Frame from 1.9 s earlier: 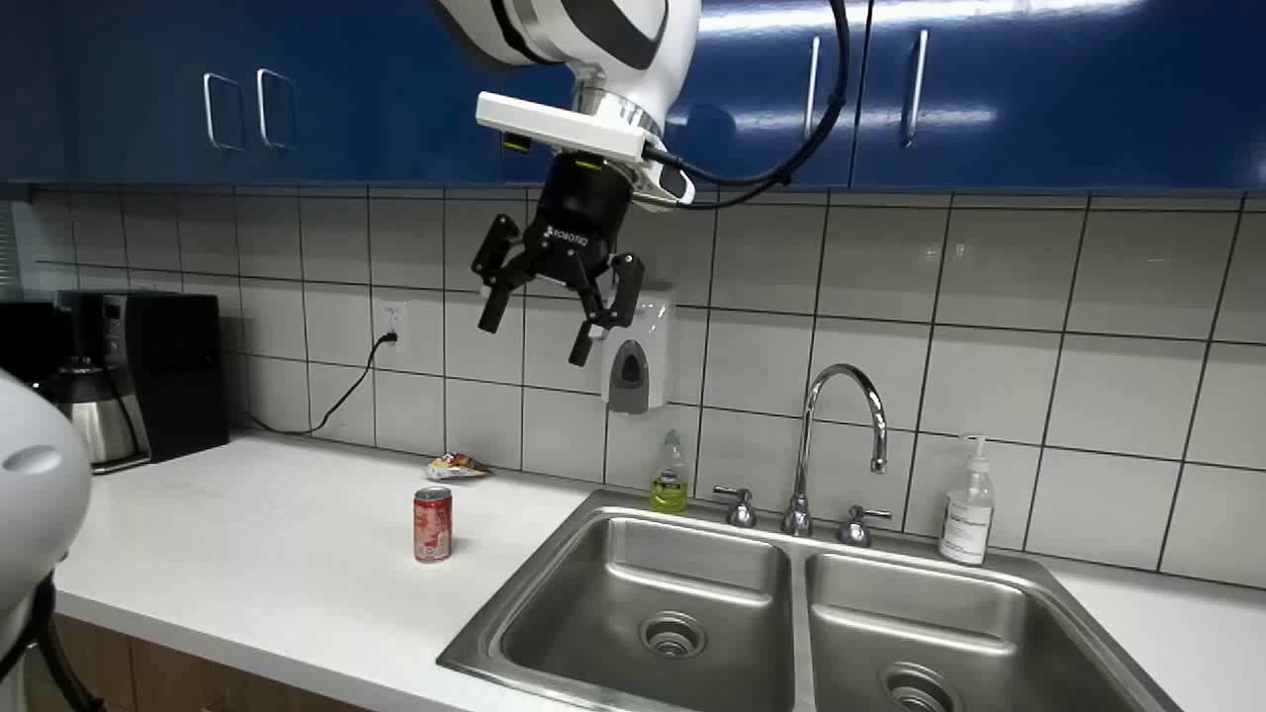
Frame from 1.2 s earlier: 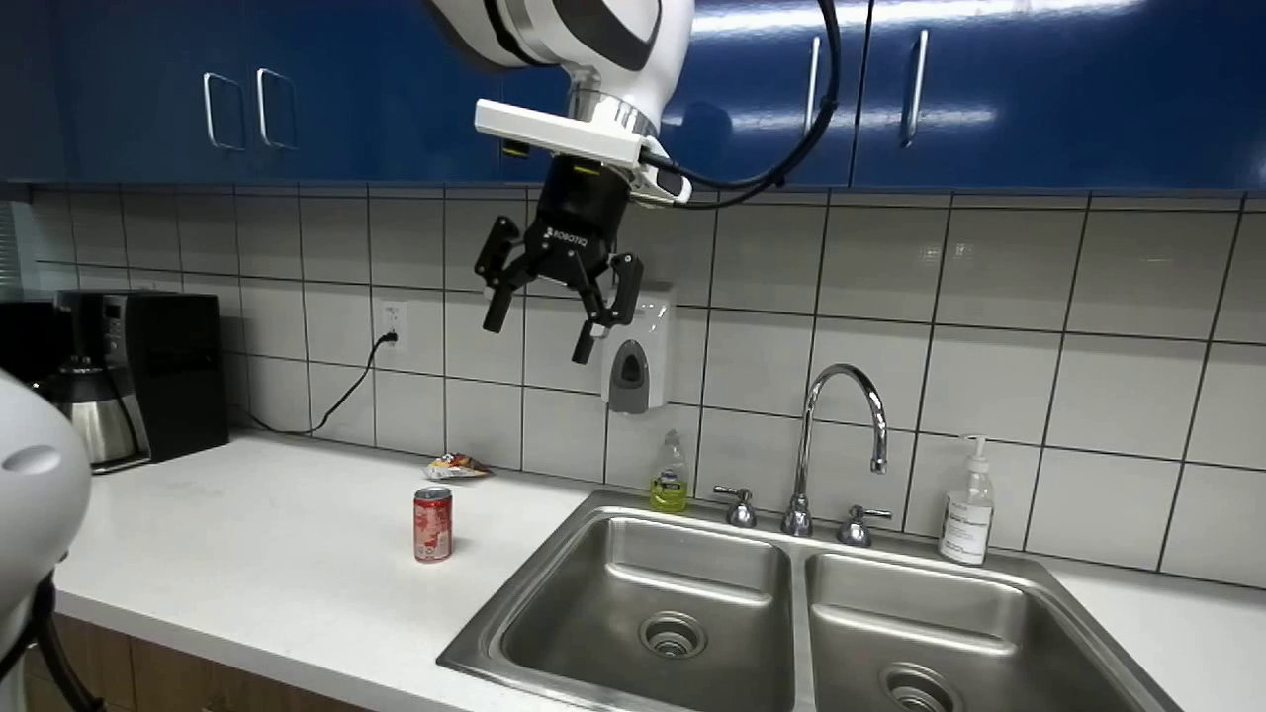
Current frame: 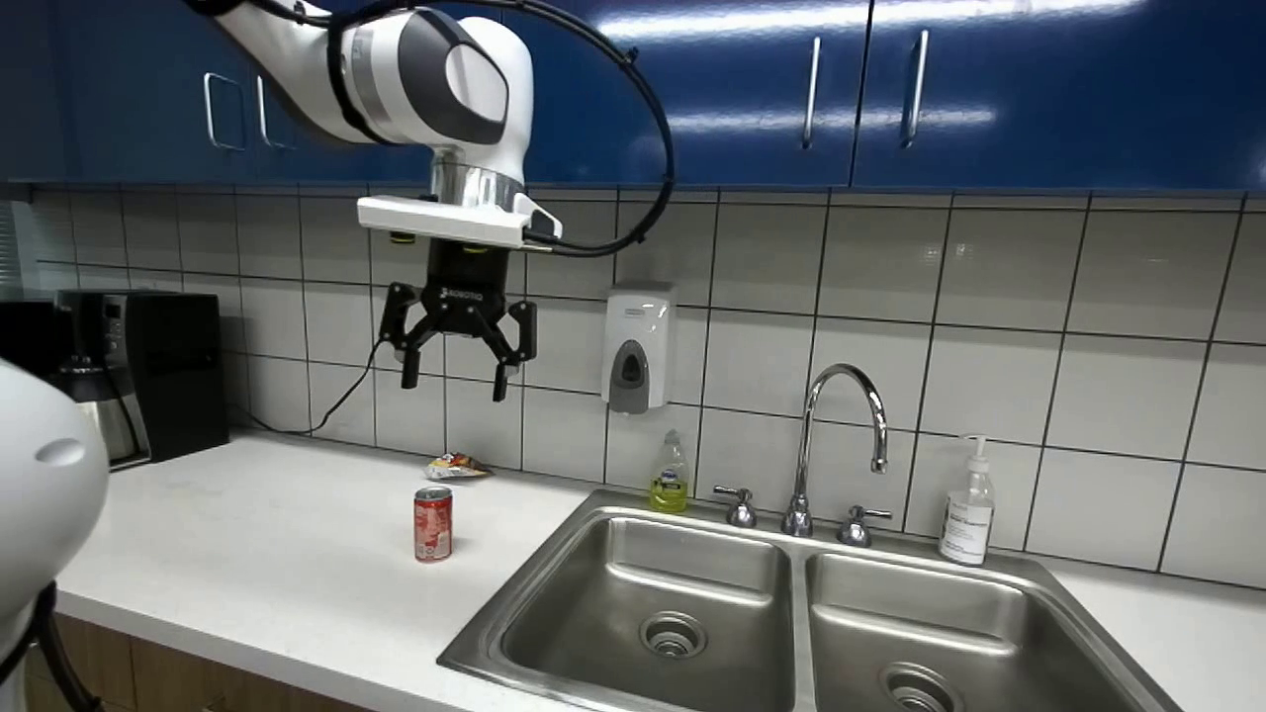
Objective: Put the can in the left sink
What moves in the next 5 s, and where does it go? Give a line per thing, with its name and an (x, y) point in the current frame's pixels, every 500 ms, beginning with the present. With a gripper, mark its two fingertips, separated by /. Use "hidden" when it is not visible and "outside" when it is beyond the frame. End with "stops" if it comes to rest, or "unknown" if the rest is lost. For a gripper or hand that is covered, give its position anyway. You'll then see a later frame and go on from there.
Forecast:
gripper: (497, 400)/(413, 390) (458, 428)/(373, 422) (473, 487)/(395, 484) (475, 527)/(402, 525) (459, 529)/(389, 529) (448, 522)/(381, 523) (445, 517)/(380, 518) (446, 514)/(384, 516) (453, 518)/(393, 520) (461, 513)/(402, 517) (463, 510)/(405, 514)

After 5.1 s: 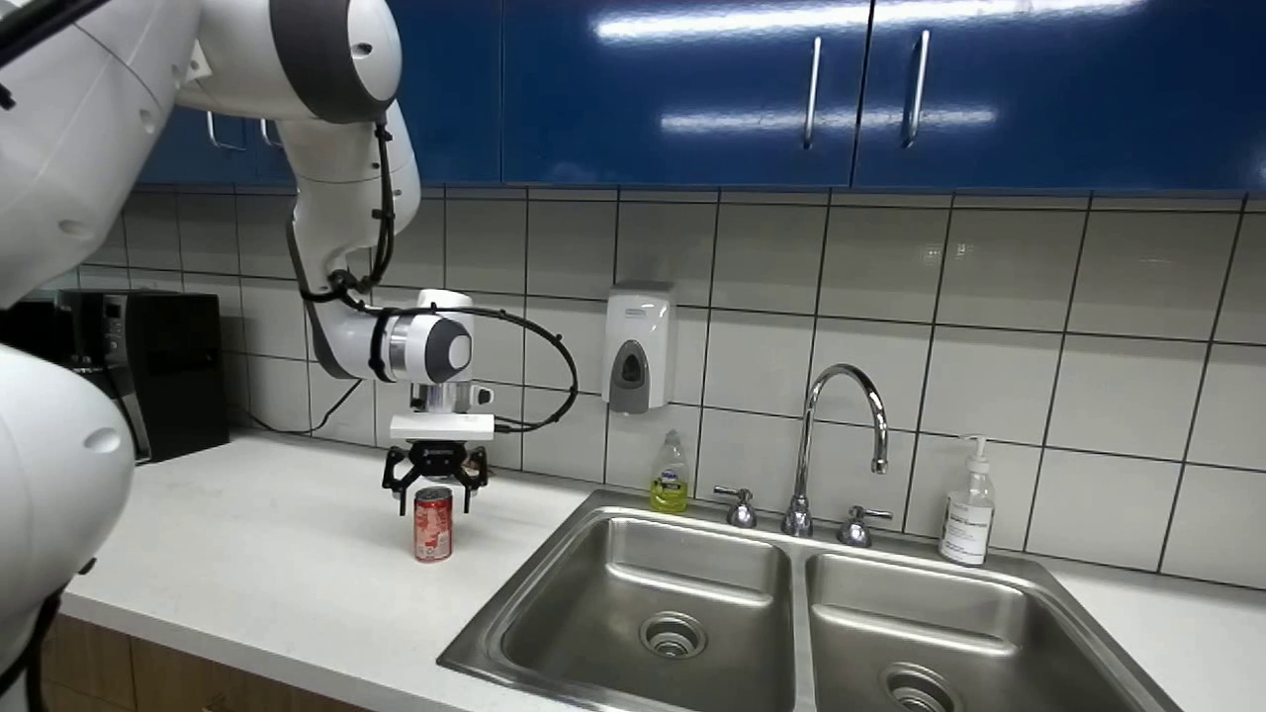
red soda can: (433, 524) (436, 524) (439, 519) (443, 496) (483, 493) (543, 497) (577, 525) (603, 558) (629, 591) (636, 626) (644, 655)
gripper: (463, 510)/(406, 514) (456, 516)/(418, 519) (457, 514)/(419, 517) (463, 489)/(424, 492) (499, 485)/(461, 487) (563, 490)/(526, 490) (614, 503)/(576, 500) (630, 540)/(591, 533) (650, 592)/(612, 580) (656, 628)/(619, 612) (665, 670)/(628, 653)

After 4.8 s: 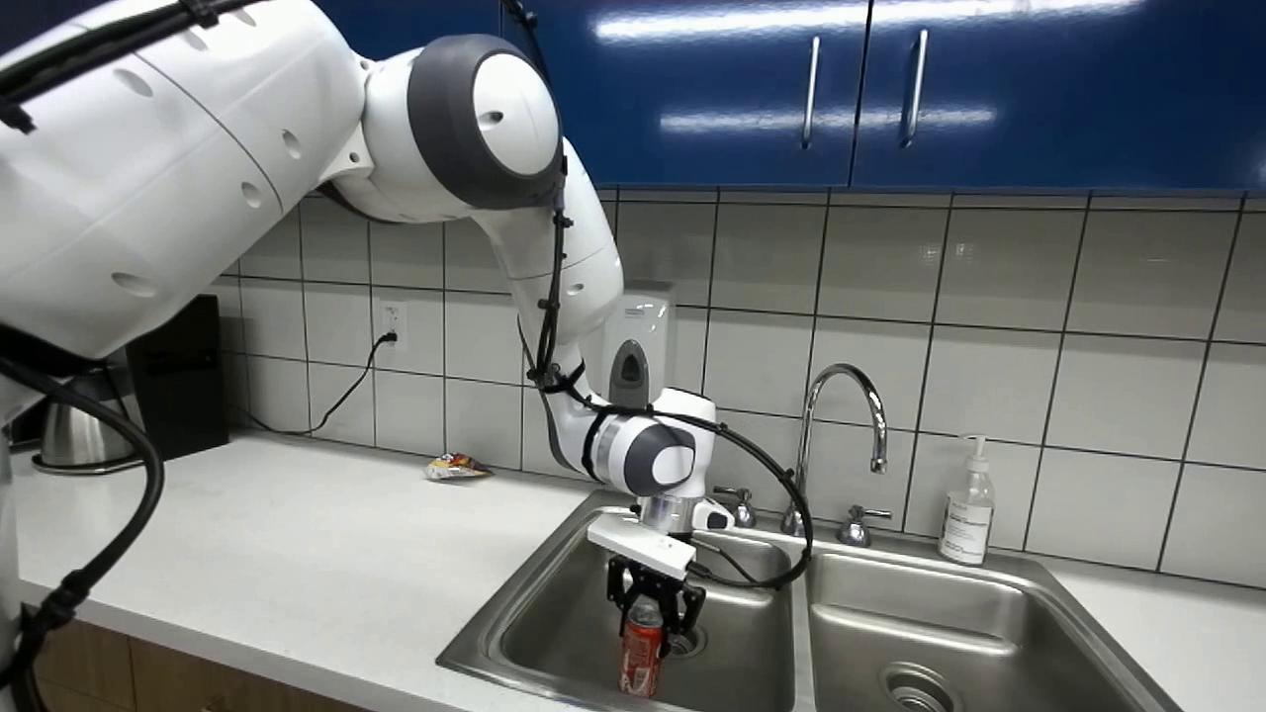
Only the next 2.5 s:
gripper: (663, 655)/(626, 639) (669, 666)/(632, 649) (679, 658)/(625, 633) (694, 591)/(641, 571) (685, 558)/(627, 541) (662, 558)/(597, 539)

